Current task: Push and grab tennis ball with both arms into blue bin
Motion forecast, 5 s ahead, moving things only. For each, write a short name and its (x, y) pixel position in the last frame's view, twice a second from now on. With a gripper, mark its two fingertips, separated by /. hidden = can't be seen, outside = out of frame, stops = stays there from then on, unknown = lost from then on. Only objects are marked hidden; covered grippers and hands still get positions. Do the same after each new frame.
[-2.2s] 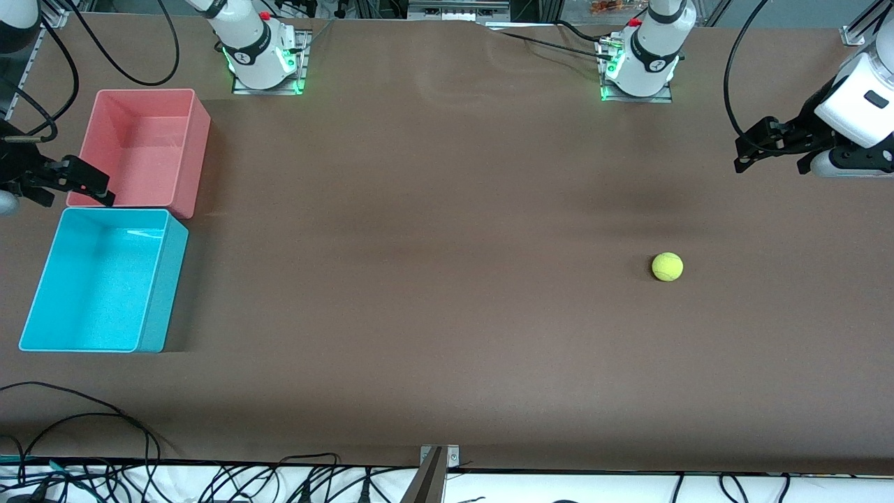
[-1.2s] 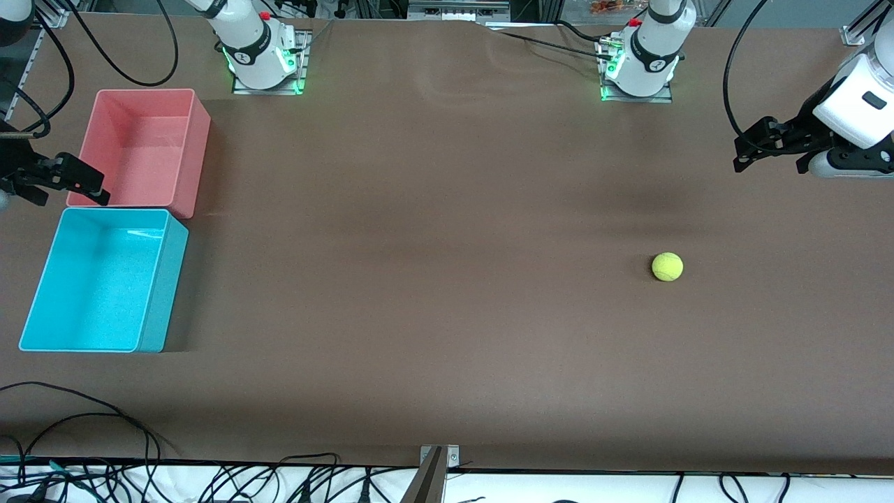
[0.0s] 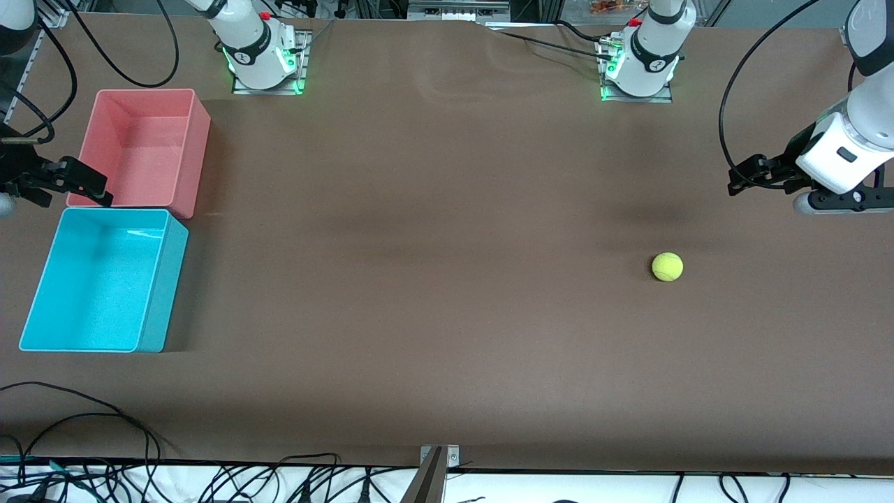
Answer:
robot's left gripper: (732, 188)/(783, 187) (732, 209)/(779, 206) (715, 222)/(757, 219) (699, 230)/(739, 228) (684, 240)/(719, 238) (689, 240)/(695, 241) (689, 241)/(689, 242) (700, 250)/(700, 250) (699, 258)/(700, 258) (698, 264)/(698, 264) (693, 268)/(693, 268)

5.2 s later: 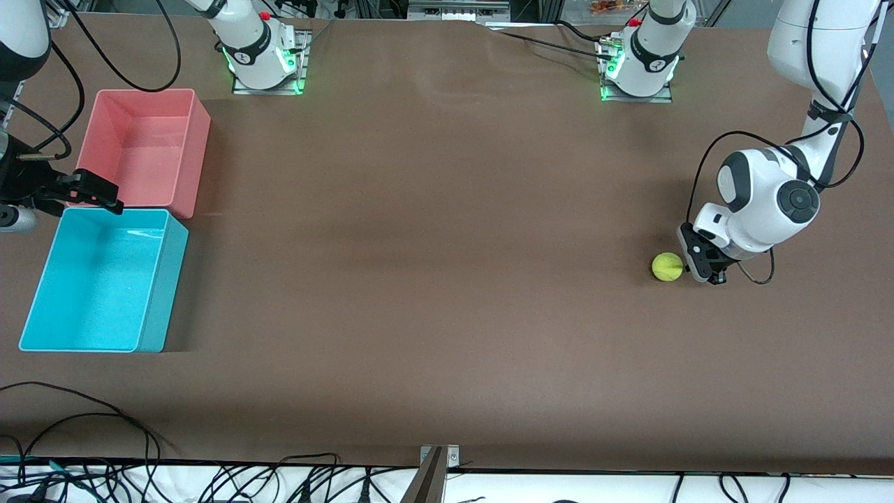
yellow tennis ball: (668, 267) (639, 273) (610, 280) (571, 288) (495, 301) (426, 309) (373, 314) (330, 322) (308, 329) (289, 335) (288, 335)
robot's left gripper: (691, 268)/(691, 269) (688, 268)/(688, 268) (664, 267)/(664, 268) (621, 276)/(621, 276) (655, 284)/(656, 285) (686, 259)/(706, 282) (714, 238)/(750, 269) (728, 222)/(772, 250) (743, 200)/(792, 222) (750, 171)/(804, 185) (752, 147)/(807, 150)
robot's right gripper: (64, 211)/(118, 209) (64, 212)/(118, 209) (64, 212)/(118, 209) (63, 212)/(118, 209) (65, 213)/(119, 210) (85, 232)/(139, 225) (122, 256)/(172, 248) (161, 277)/(207, 267) (187, 294)/(230, 282) (210, 309)/(250, 297) (228, 322)/(267, 309)

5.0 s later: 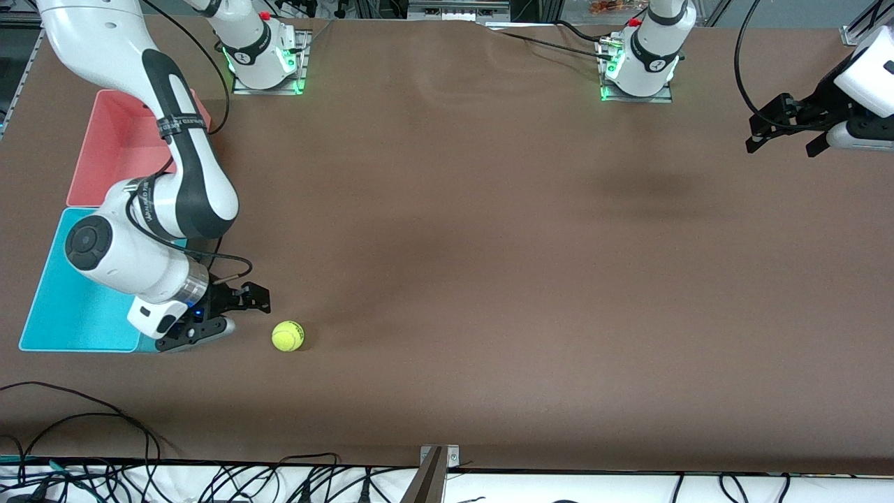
yellow tennis ball: (288, 335) (290, 335) (292, 335) (294, 334) (293, 336) (292, 338) (259, 326) (200, 305) (154, 284) (134, 264) (117, 245)
robot's left gripper: (751, 148)/(806, 151) (753, 159)/(806, 154) (740, 174)/(792, 166) (757, 172)/(811, 171) (755, 172)/(809, 173) (760, 168)/(815, 169) (757, 165)/(813, 168) stops
robot's right gripper: (226, 321)/(266, 309) (242, 335)/(279, 317) (268, 343)/(302, 322) (272, 348)/(303, 324) (277, 349)/(307, 326) (288, 348)/(309, 331) (252, 339)/(275, 322) (190, 314)/(214, 297) (125, 291)/(150, 272) (105, 266)/(125, 245) (117, 255)/(135, 235)

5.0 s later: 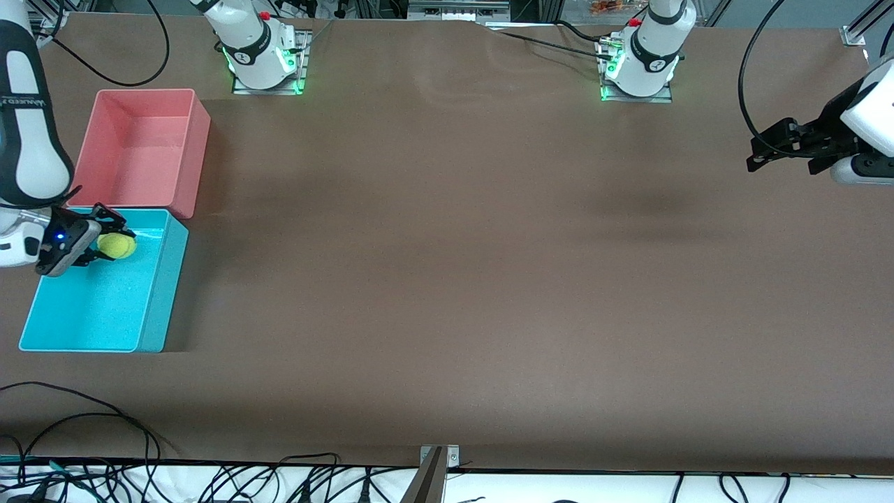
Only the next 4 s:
yellow tennis ball: (116, 245) (126, 246) (135, 247) stops
robot's right gripper: (115, 256)/(133, 235) (129, 258)/(144, 238) (131, 259)/(150, 235) (103, 265)/(133, 234) (105, 243)/(146, 215) (114, 207)/(160, 190) (82, 184)/(136, 175) (60, 169)/(117, 165) (58, 170)/(116, 168)

